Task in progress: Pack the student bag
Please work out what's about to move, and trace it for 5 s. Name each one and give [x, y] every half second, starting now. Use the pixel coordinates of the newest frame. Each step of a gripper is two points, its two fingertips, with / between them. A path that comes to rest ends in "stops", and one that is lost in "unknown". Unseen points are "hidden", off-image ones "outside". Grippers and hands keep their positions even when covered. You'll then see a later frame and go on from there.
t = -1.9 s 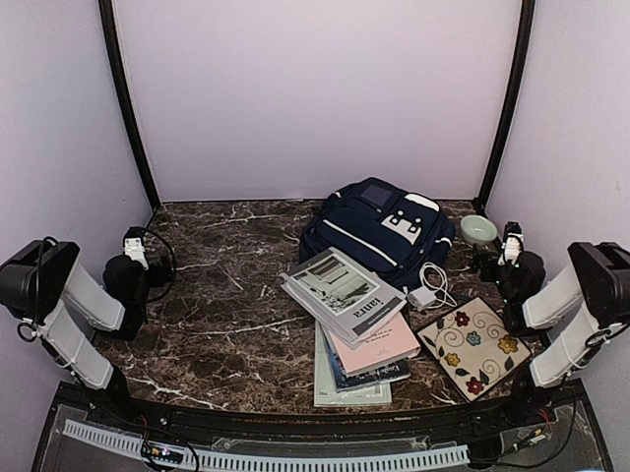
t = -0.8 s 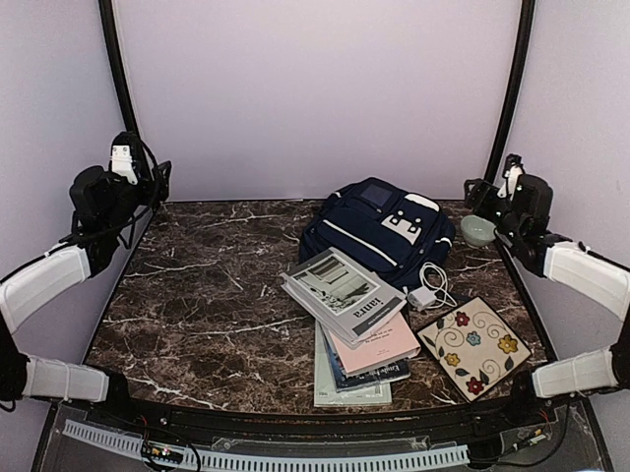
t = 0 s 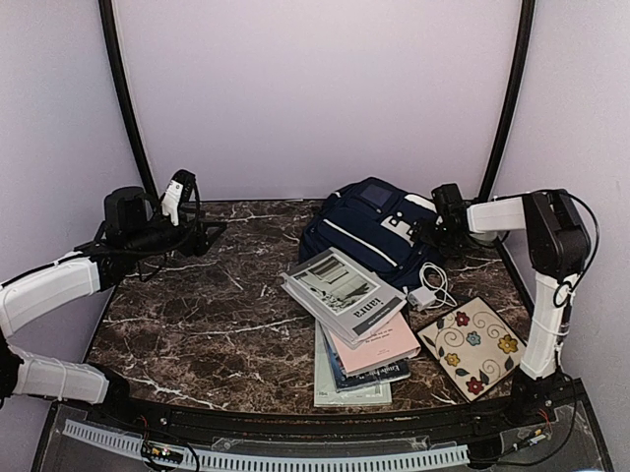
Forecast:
navy blue backpack: [377, 232] [372, 229] [352, 200] [342, 166] [311, 194] [277, 242] [300, 246] [303, 241] [310, 249] [303, 254] [299, 258]
grey ianra book: [344, 293] [342, 293] [318, 302] [241, 335] [217, 345] [212, 347] stops
pink Warm Chord book: [365, 326] [365, 326] [357, 321] [318, 348] [297, 365] [286, 373] stops
left gripper: [225, 224]/[209, 226] [225, 223]/[205, 210] [225, 222]/[204, 208] [223, 219]/[202, 204] [207, 191]/[188, 164] [196, 147]/[176, 111] [223, 163]/[223, 133] [244, 152]/[238, 123] [255, 168]/[255, 163] [237, 183]/[236, 177] [229, 190]/[228, 184]
right gripper: [411, 234]/[420, 225] [414, 225]/[419, 221] [384, 159]/[387, 155] [369, 109]/[370, 104] [339, 124]/[341, 119] [312, 157]/[314, 152] [310, 171]/[312, 166] [309, 169]/[311, 164] [307, 180]/[309, 175] [354, 207]/[364, 190] [377, 246]/[380, 241]

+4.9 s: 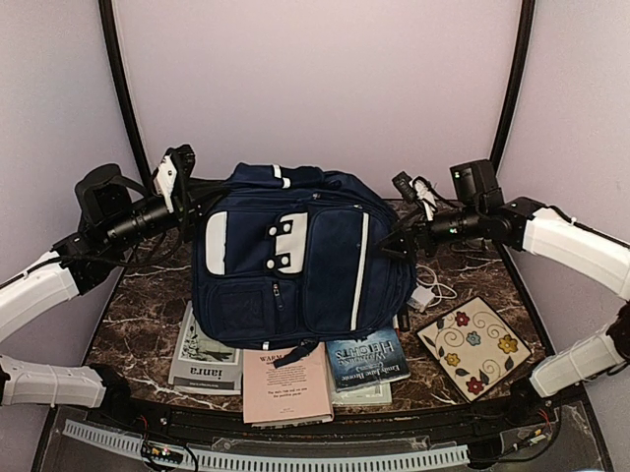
navy blue backpack: [299, 258] [299, 258] [298, 258] [310, 211] [315, 200] [310, 227] [308, 228] [303, 227] stops
left gripper: [229, 190]/[228, 184] [228, 191]/[227, 185] [227, 191]/[226, 185] [221, 188]/[206, 169] [234, 183]/[213, 151] [260, 189]/[247, 156] [273, 204]/[266, 186] [269, 197]/[267, 192] [269, 193]/[267, 188] stops
right gripper: [377, 249]/[380, 244] [378, 230]/[381, 224] [375, 225]/[378, 220] [379, 181]/[381, 176] [380, 159]/[382, 154] [374, 174]/[376, 169] [371, 168]/[373, 162] [361, 145]/[361, 137] [320, 158]/[318, 148] [283, 192]/[284, 182] [285, 193]/[287, 185]

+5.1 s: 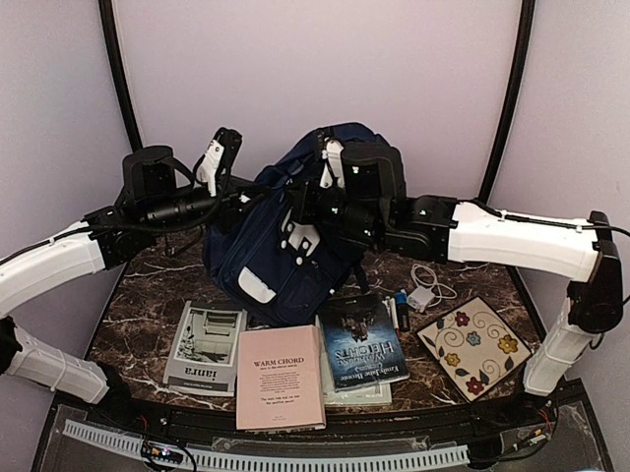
right gripper: [285, 193]/[287, 186] [294, 198]/[295, 192] [305, 197]/[308, 188] [291, 196]/[295, 188] [290, 192]/[293, 187] [317, 183]/[319, 178] [335, 182]/[337, 177] [335, 182]/[338, 175] [314, 176]/[317, 169] [315, 177]/[317, 172] [333, 177]/[335, 172]

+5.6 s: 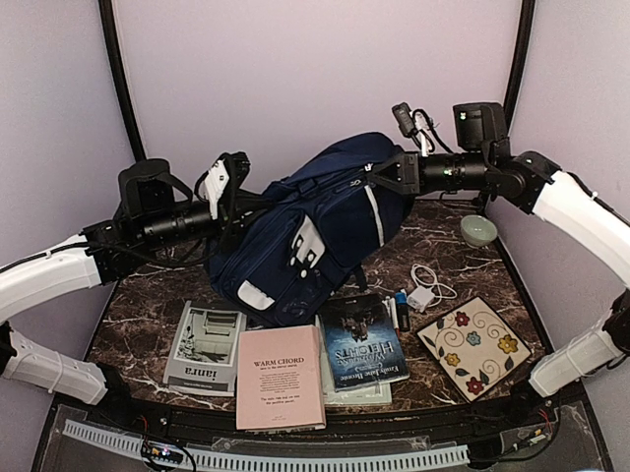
navy blue backpack: [310, 229] [307, 227] [303, 226] [301, 227] [297, 227] [275, 221] stops
left gripper: [276, 205]/[274, 200] [298, 146]/[280, 114] [334, 164]/[327, 151] [335, 165]/[332, 159] [324, 167]/[322, 162] [283, 154]/[281, 149] stops
right gripper: [366, 176]/[368, 171] [358, 173]/[360, 169] [349, 172]/[351, 167] [345, 172]/[347, 167] [366, 174]/[368, 169] [415, 207]/[417, 203] [379, 189]/[389, 166] [349, 169]/[355, 147] [353, 161]/[358, 133] [350, 158]/[354, 138] [345, 155]/[349, 146]

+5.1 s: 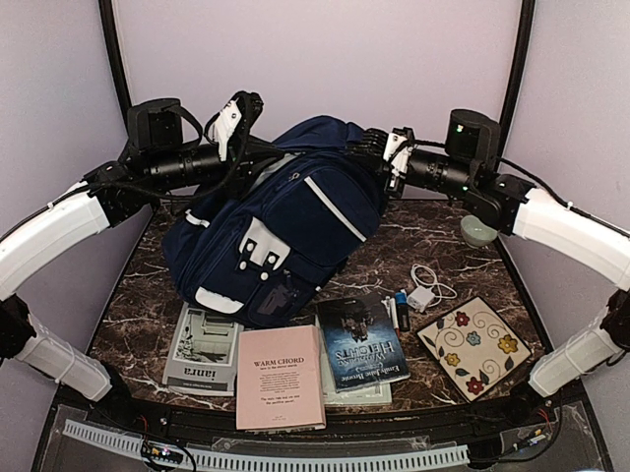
navy blue backpack: [275, 221] [286, 216] [298, 210] [294, 218] stops
left gripper: [285, 154]/[283, 149] [279, 145]/[277, 140] [269, 168]/[267, 163] [259, 160]/[241, 132] [266, 158]/[254, 139] [272, 156]/[267, 147] [270, 157]/[268, 152] [267, 148]/[265, 143] [270, 143]/[268, 138] [271, 148]/[269, 143] [272, 153]/[269, 146]
right gripper: [345, 154]/[348, 147] [373, 150]/[374, 147] [357, 125]/[359, 121] [338, 143]/[340, 139] [351, 149]/[353, 144] [366, 154]/[368, 149] [389, 185]/[391, 180] [388, 219]/[390, 215] [382, 229]/[384, 225] [369, 177]/[377, 153] [349, 128]/[361, 92]

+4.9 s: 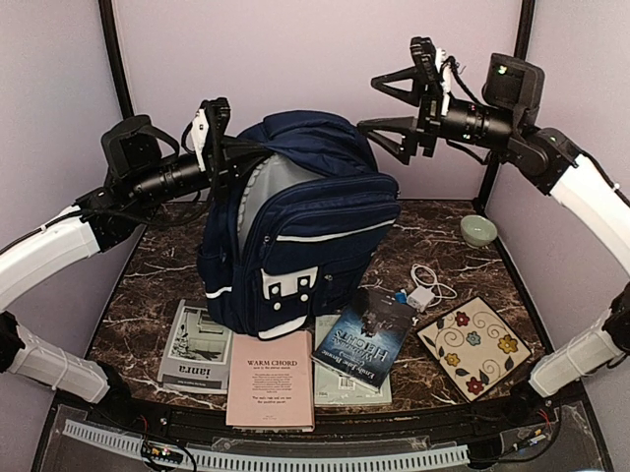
navy blue backpack: [293, 222] [293, 223] [299, 218] [326, 197] [316, 214] [305, 231] [302, 244] [312, 251] [317, 254] stops
left gripper: [272, 152]/[270, 147] [274, 155]/[268, 143] [272, 152]/[261, 133] [260, 133]/[241, 113] [292, 161]/[279, 141] [325, 188]/[317, 168] [336, 225]/[332, 205] [306, 278]/[303, 259] [313, 316]/[310, 299] [335, 337]/[335, 323] [336, 346]/[341, 332]
right gripper: [357, 125]/[371, 82] [329, 137]/[337, 115] [320, 142]/[322, 138] [381, 128]/[383, 122] [376, 165]/[378, 160] [371, 203]/[373, 197] [373, 234]/[377, 227] [392, 255]/[396, 243] [396, 301]/[404, 289] [387, 330]/[398, 321] [384, 325]/[394, 317]

